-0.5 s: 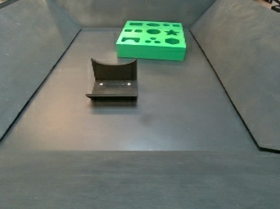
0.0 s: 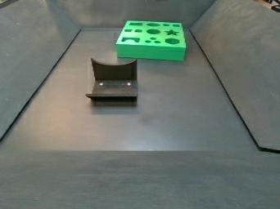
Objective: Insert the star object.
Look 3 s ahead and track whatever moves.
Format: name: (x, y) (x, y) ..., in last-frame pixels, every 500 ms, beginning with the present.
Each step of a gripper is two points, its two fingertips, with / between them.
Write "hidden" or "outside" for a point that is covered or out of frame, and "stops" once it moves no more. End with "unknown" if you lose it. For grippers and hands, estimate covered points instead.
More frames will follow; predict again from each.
brown star-shaped peg: hidden hidden (173, 13) (171, 15) (170, 17) (170, 21) (170, 28)
robot gripper: outside outside (163, 9)/(180, 10) (162, 11)/(179, 13) (161, 13)/(177, 15) (161, 18)/(178, 19) (161, 24)/(177, 25)

